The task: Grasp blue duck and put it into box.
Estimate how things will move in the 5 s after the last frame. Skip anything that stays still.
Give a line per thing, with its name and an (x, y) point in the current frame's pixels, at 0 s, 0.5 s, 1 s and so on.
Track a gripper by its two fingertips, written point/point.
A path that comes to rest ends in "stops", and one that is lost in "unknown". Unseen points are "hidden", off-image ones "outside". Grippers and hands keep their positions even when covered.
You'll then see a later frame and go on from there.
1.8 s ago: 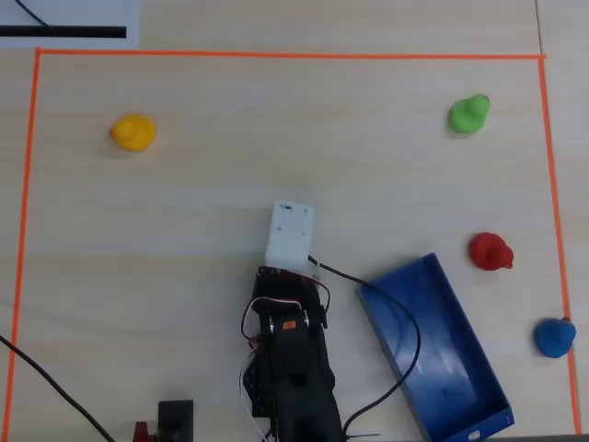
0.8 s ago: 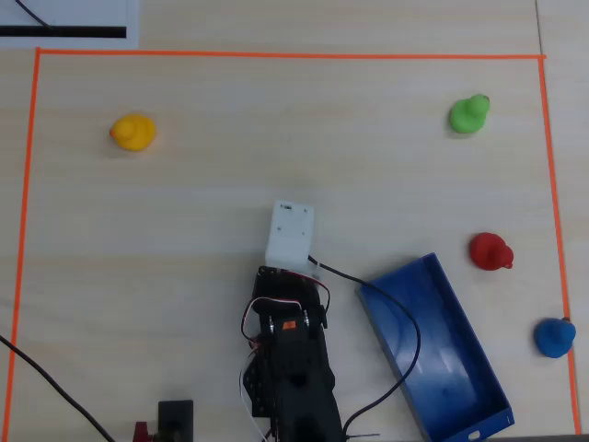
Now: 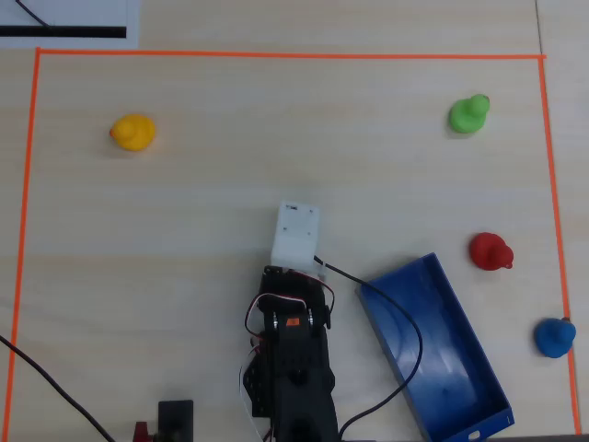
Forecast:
gripper: (286, 272)/(285, 272) (389, 205)/(357, 181) (545, 182)/(513, 135) outside outside outside outside outside/(587, 309) (583, 360)/(571, 317) (557, 360)/(543, 319) (557, 352)/(554, 340)

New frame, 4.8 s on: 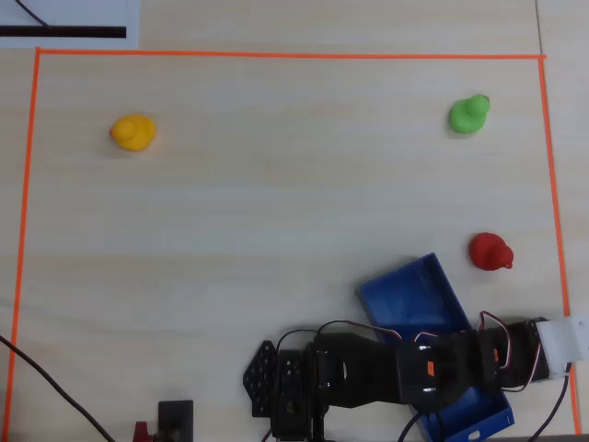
gripper: (556, 353)/(551, 337) (573, 347)/(571, 334) outside (526, 337)/(524, 325) (499, 388)/(498, 376) (445, 395)/(444, 383) (434, 370)/(431, 359) (430, 371)/(427, 361) (423, 373)/(420, 363) (429, 375)/(420, 348) (472, 367)/(462, 321)

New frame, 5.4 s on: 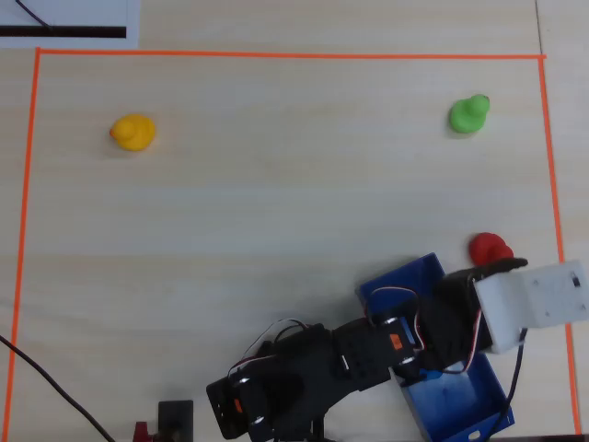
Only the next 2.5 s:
gripper: (537, 287)/(532, 272) (417, 159)/(417, 159) (292, 154)/(292, 154) (273, 216)/(273, 216) (278, 272)/(277, 272) (279, 272)/(276, 271)

